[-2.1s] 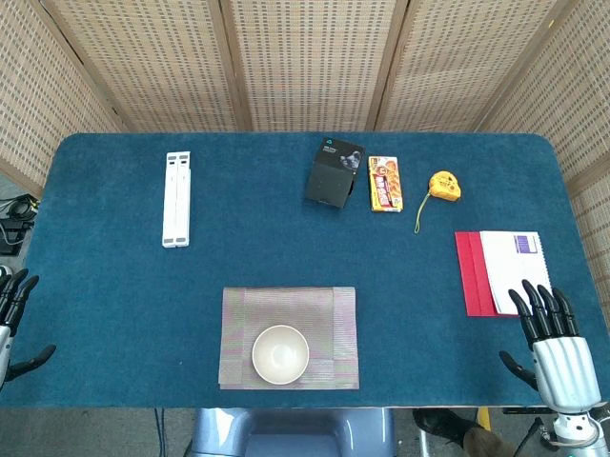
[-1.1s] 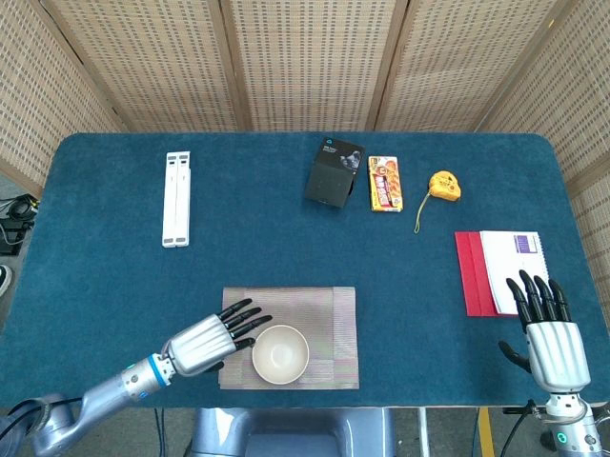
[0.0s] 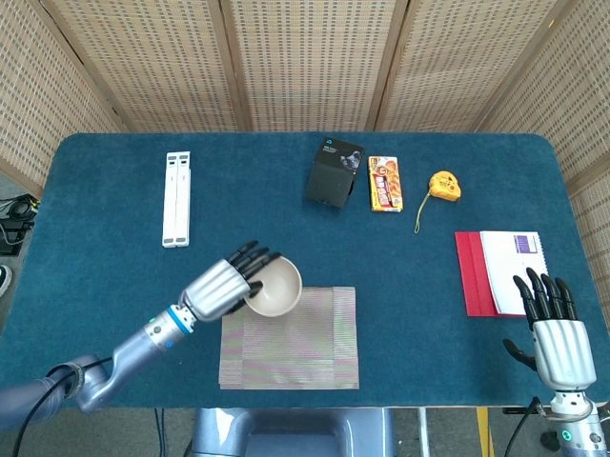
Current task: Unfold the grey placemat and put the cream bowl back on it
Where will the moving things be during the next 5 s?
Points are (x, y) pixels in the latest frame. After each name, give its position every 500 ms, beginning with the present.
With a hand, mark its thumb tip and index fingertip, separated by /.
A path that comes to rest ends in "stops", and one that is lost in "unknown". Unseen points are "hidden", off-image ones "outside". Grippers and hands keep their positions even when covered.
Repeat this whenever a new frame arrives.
cream bowl: (273, 287) (139, 215) (129, 236) (129, 243) stops
grey placemat: (289, 338) (289, 338) (289, 338) (289, 338) (289, 338) (289, 338) (289, 338) (291, 336) (299, 331) stops
left robot hand: (244, 303)/(260, 285) (128, 246)/(132, 234) (120, 266)/(121, 224) (147, 308)/(159, 260) (187, 358)/(215, 332) (207, 380)/(232, 364) (217, 380)/(239, 368) (224, 378)/(244, 368) (232, 375)/(250, 366) (234, 373)/(251, 364) (238, 369)/(254, 360)
right robot hand: (504, 340)/(515, 277) (498, 343)/(507, 279) (494, 345)/(501, 282) (495, 345)/(501, 282) (496, 344)/(503, 280) stops

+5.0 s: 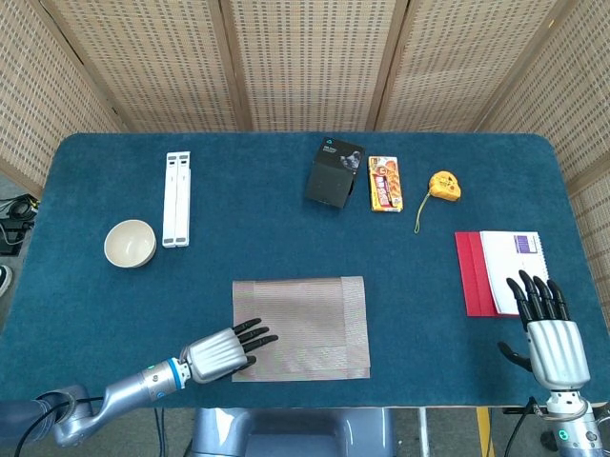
grey placemat: (300, 329) (300, 329) (299, 324) (300, 300) (299, 285) stops
left robot hand: (238, 369)/(254, 360) (245, 353)/(260, 343) (256, 284)/(265, 273) (246, 224)/(250, 215) (221, 201)/(219, 168) (181, 216)/(170, 146) (110, 273)/(98, 201) (108, 281)/(99, 210) stops
right robot hand: (498, 343)/(507, 279) (498, 343)/(507, 279) (498, 343)/(506, 278) (502, 340)/(511, 276) (501, 340)/(509, 276) (480, 345)/(475, 286) (435, 354)/(400, 308) (379, 367)/(352, 342) (363, 369)/(334, 349) (355, 367)/(326, 347) (346, 363)/(317, 342)

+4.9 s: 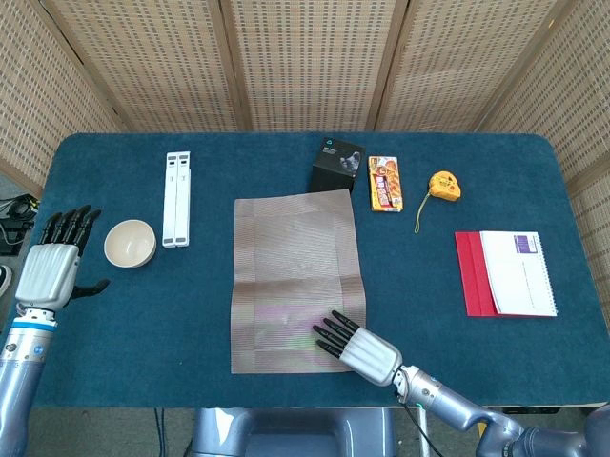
grey placemat: (298, 284) (295, 278) (301, 291) (319, 308) (349, 301) (351, 288) stops
left robot hand: (109, 282)/(100, 210) (109, 282)/(100, 210) (110, 283)/(101, 211) (112, 284)/(104, 213) (113, 283)/(106, 213) (119, 285)/(116, 216) (155, 299)/(168, 235) (217, 334)/(254, 286) (245, 347)/(288, 310) (252, 343)/(294, 308) (257, 341)/(298, 308)
right robot hand: (347, 364)/(317, 342) (343, 361)/(317, 342) (345, 363)/(335, 350) (381, 359)/(366, 350) (413, 287)/(385, 273) (413, 250)/(385, 226) (454, 278)/(429, 235) (481, 317)/(474, 258) (487, 323)/(484, 263) stops

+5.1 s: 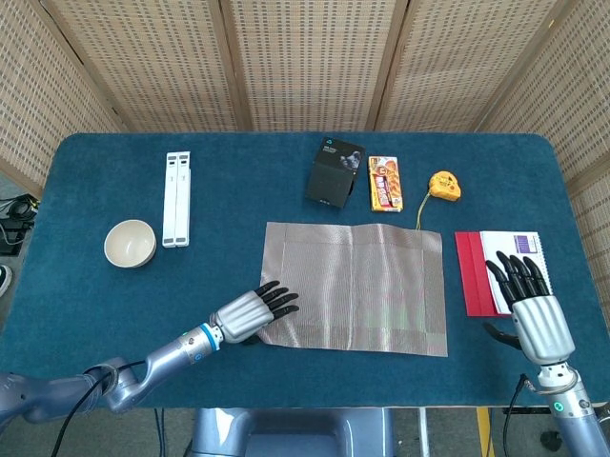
cream bowl: (130, 244) (130, 244) (130, 244) (130, 244) (130, 244) (130, 244) (130, 244) (130, 244) (130, 241) (135, 236) (186, 249)
grey placemat: (352, 288) (353, 288) (353, 288) (340, 298) (309, 316) (304, 319) stops
left robot hand: (257, 340)/(298, 308) (262, 334)/(300, 308) (274, 325)/(286, 313) (261, 338)/(272, 327) (230, 361)/(241, 351) (216, 357)/(226, 339) (165, 316)/(180, 259) (119, 282)/(126, 232) (128, 271)/(130, 245) (135, 265)/(134, 253) (178, 276)/(180, 268)
right robot hand: (484, 324)/(486, 262) (481, 326)/(484, 263) (480, 327)/(482, 264) (476, 331)/(477, 269) (474, 337)/(475, 275) (472, 339)/(474, 278) (469, 341)/(469, 280) stops

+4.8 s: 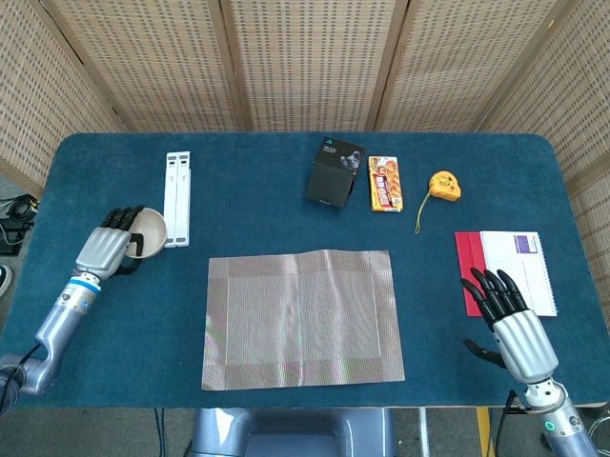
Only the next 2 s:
cream bowl: (141, 233) (254, 273) (306, 316) (300, 316) (296, 315)
left robot hand: (139, 263)/(139, 253) (237, 297)/(242, 289) (284, 334)/(294, 327) (274, 337)/(308, 308) (268, 338)/(317, 297)
right robot hand: (464, 340)/(462, 279) (470, 337)/(470, 276) (477, 334)/(480, 271) stops

